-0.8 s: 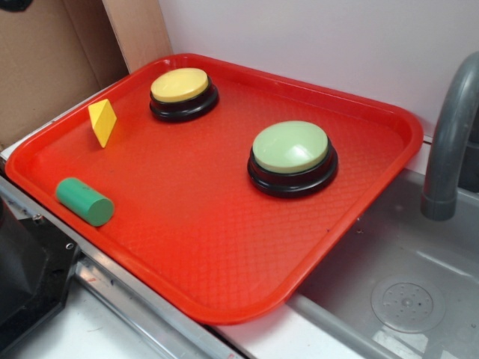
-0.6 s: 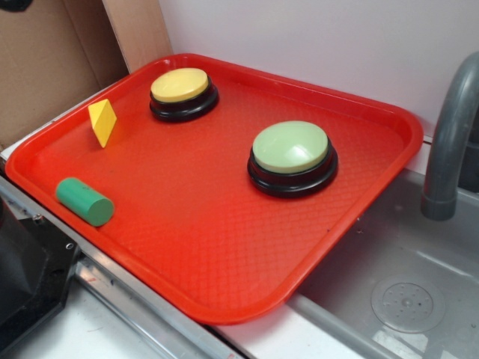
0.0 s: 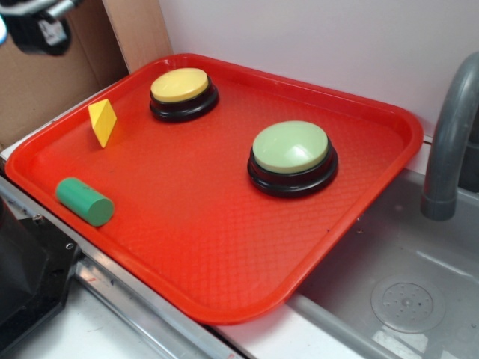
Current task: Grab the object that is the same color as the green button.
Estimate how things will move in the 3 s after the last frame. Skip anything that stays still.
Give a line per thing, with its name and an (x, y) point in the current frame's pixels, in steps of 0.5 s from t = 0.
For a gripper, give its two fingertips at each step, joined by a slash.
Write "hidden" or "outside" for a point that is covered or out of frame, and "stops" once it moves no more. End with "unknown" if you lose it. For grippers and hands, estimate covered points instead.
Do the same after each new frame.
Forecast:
green cylinder block: (85, 201) (85, 201) (85, 201) (86, 201) (89, 200) (94, 197) (100, 189)
robot's right gripper: (5, 48)/(57, 53) (23, 125)/(84, 121) (39, 168)/(101, 162) (60, 190)/(120, 184) (65, 207)/(125, 197) (81, 201)/(129, 195) (91, 195)/(135, 194)

